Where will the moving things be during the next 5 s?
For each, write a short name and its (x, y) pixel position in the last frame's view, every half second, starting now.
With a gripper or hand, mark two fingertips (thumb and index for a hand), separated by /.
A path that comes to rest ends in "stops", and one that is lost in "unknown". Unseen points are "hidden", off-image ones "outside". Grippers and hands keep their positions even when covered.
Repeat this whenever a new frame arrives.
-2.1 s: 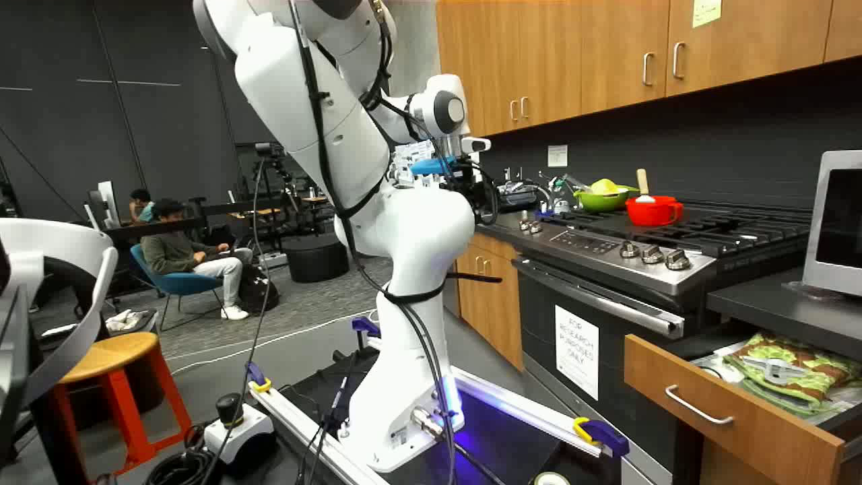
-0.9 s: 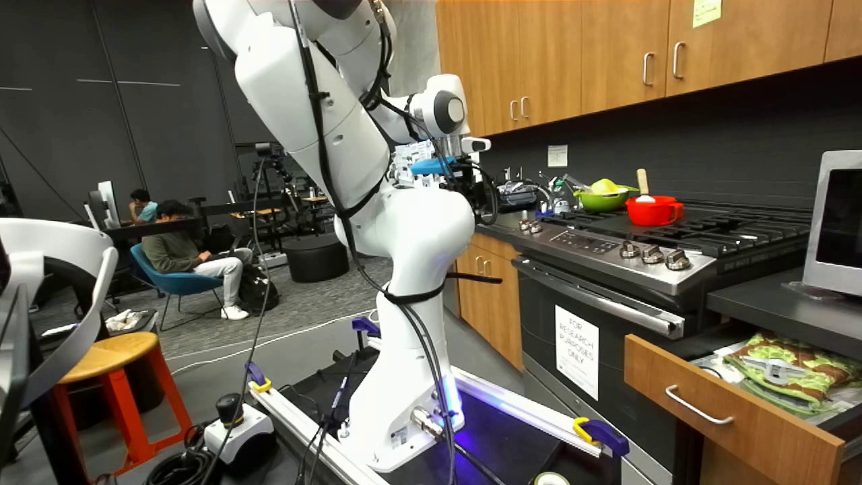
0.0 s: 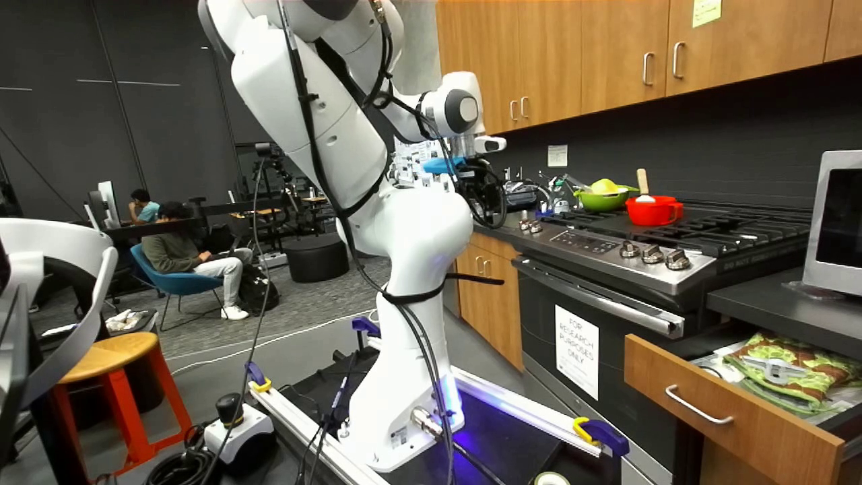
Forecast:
human hand on the left: outside outside outside outside outside outside (11, 166)/(39, 175) (74, 165)/(109, 175) (70, 148)/(105, 156) (36, 138)/(69, 148) (14, 126)/(50, 136)
human hand on the right: outside outside outside outside outside outside (120, 360)/(112, 379) (158, 327)/(150, 342) (163, 323)/(156, 338) (151, 328)/(144, 343) (145, 330)/(137, 345)
gripper: (488, 225)/(469, 220) (500, 229)/(484, 222) (500, 230)/(490, 220) (498, 230)/(489, 220) (498, 230)/(489, 220) (498, 230)/(489, 220) (498, 230)/(489, 220) (497, 230)/(488, 220) (478, 220)/(476, 208) (501, 218)/(511, 205) (545, 225)/(566, 209)

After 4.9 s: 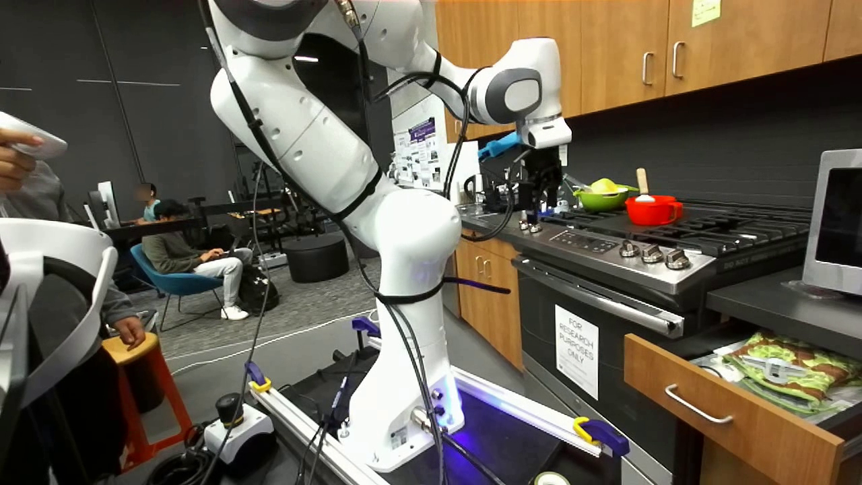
human hand on the left: (11, 131)/(43, 141) (28, 120)/(73, 129) (105, 190)/(131, 201) (116, 209)/(149, 218) (120, 237)/(148, 246) (117, 261)/(142, 270) (113, 267)/(138, 277) (109, 281)/(133, 290) (105, 295)/(129, 304) (106, 305)/(130, 316) (109, 314)/(136, 326)
gripper: (535, 224)/(553, 208) (552, 224)/(575, 207) (552, 225)/(575, 208) (569, 223)/(596, 204) (598, 240)/(634, 221) (618, 269)/(658, 254) (637, 287)/(682, 278) (628, 286)/(671, 279) (638, 302)/(683, 297) (652, 318)/(699, 315) (675, 324)/(726, 322)

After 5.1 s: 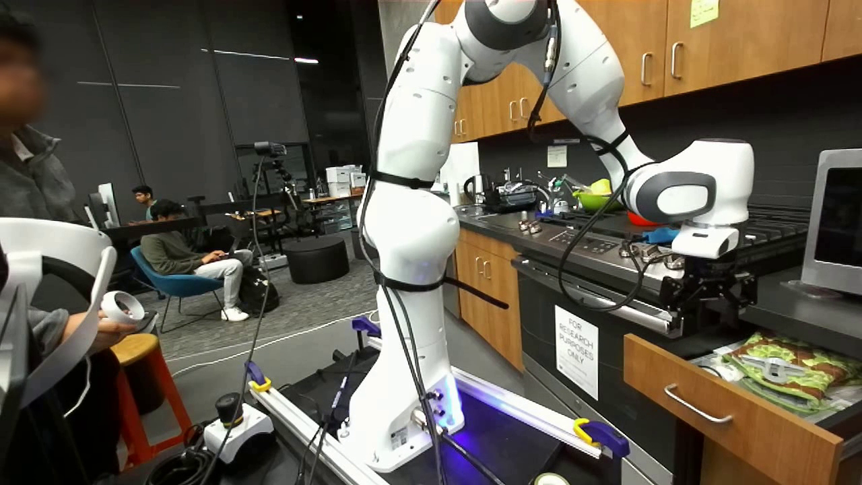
human hand on the left: (110, 317)/(137, 329) (105, 324)/(130, 335) (101, 313)/(127, 323) (109, 317)/(137, 328) (105, 330)/(132, 341) (110, 334)/(142, 347) (112, 339)/(144, 354) (114, 344)/(146, 358) (115, 346)/(148, 359) (113, 347)/(143, 363) (106, 348)/(135, 362)
gripper: (679, 326)/(730, 323) (688, 337)/(737, 334) (687, 350)/(734, 347) (710, 344)/(760, 339) (712, 342)/(761, 336) (711, 356)/(758, 351) (731, 351)/(780, 345) (731, 358)/(778, 352) (733, 362)/(780, 356) (732, 363)/(778, 357) (743, 364)/(770, 360)

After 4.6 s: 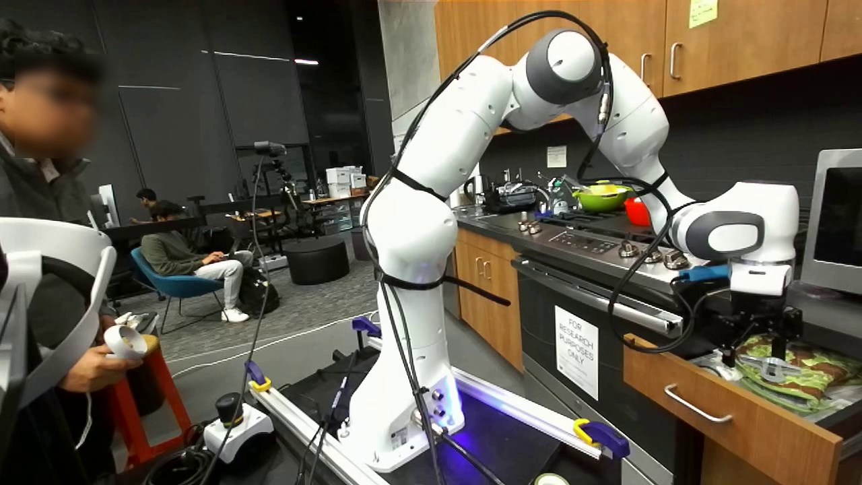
gray plastic clip: (770, 368) (759, 369) (755, 366) (752, 362) (749, 359) (752, 360) stops
human hand on the left: (112, 348)/(141, 364) (104, 348)/(134, 361) (100, 333)/(130, 346) (95, 318)/(126, 329) (85, 305)/(115, 317) (66, 310)/(92, 323) (80, 312)/(110, 324) (92, 317)/(124, 327) (96, 330)/(127, 339) (101, 342)/(131, 348) (100, 346)/(131, 351)
gripper: (732, 363)/(777, 357) (747, 364)/(768, 360) (749, 362)/(765, 359) (734, 339)/(737, 338) (716, 333)/(718, 332) (729, 361)/(755, 354) (719, 366)/(765, 355) (722, 361)/(765, 347) (725, 355)/(767, 340) (725, 361)/(767, 346) (746, 368)/(787, 352)

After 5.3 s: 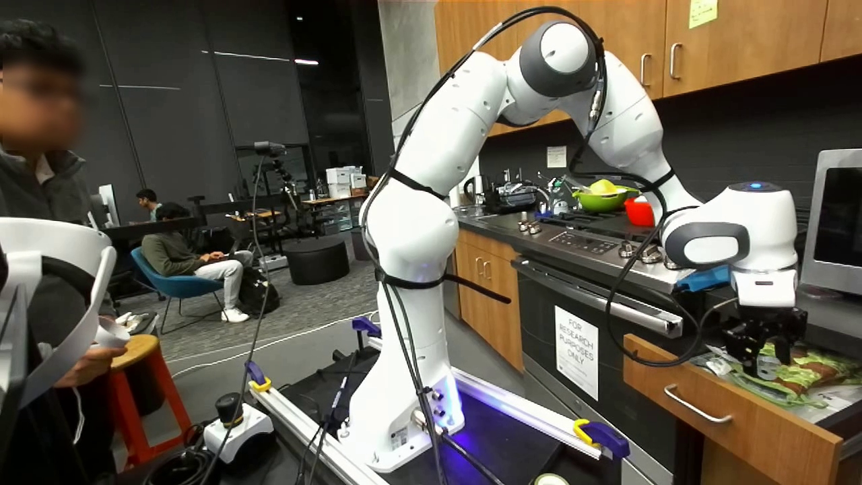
gray plastic clip: (757, 365) (756, 363) (753, 339) (743, 308) (732, 275) (724, 253) (726, 247) (731, 235) (731, 233) (738, 247) (760, 270)
human hand on the left: (97, 345)/(127, 350) (89, 322)/(122, 331) (65, 284)/(95, 297) (90, 273)/(121, 281) (123, 266)/(154, 269) (152, 269)/(182, 272) (181, 265)/(209, 271) (198, 260)/(224, 268) (215, 280)/(239, 291) (215, 302)/(238, 312) (209, 313)/(234, 324)
gripper: (753, 371)/(783, 359) (753, 370)/(771, 363) (755, 352)/(774, 344) (744, 313)/(763, 302) (730, 287)/(748, 276) (725, 264)/(742, 252) (729, 255)/(745, 243) (734, 243)/(750, 232) (733, 240)/(749, 230) (739, 253)/(754, 246) (769, 279)/(786, 271)

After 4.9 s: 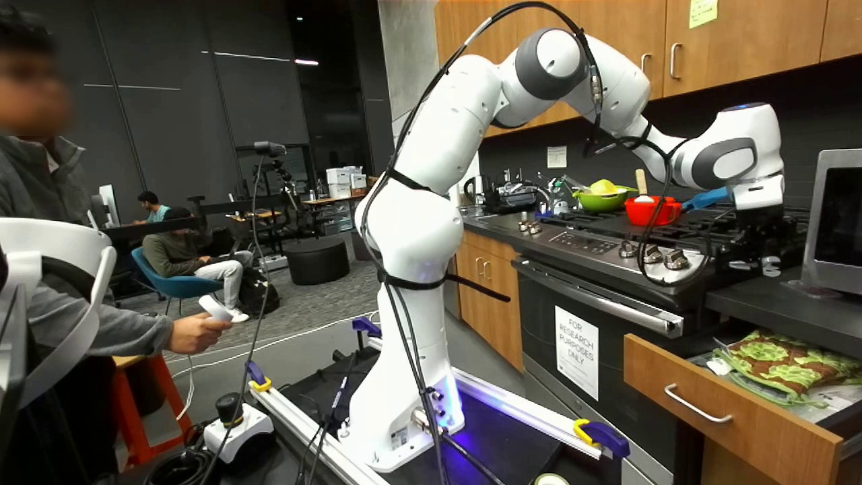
gray plastic clip: (756, 265) (771, 283) (791, 299) stops
human hand on the left: (209, 314)/(233, 325) (208, 310)/(236, 320) (203, 307)/(236, 319) (137, 272)/(172, 282) (97, 243)/(124, 251) (67, 226)/(94, 236) (47, 223)/(74, 236) (37, 222)/(64, 234) (27, 221)/(54, 233) outside outside
gripper: (760, 271)/(776, 264) (782, 287)/(800, 279) (778, 284)/(806, 272) (778, 284)/(806, 272) (765, 295)/(806, 281) (750, 297)/(796, 284) (706, 305)/(748, 296) (672, 319)/(713, 314) (649, 318)/(686, 315) (630, 324)/(664, 323) (620, 336)/(653, 338)

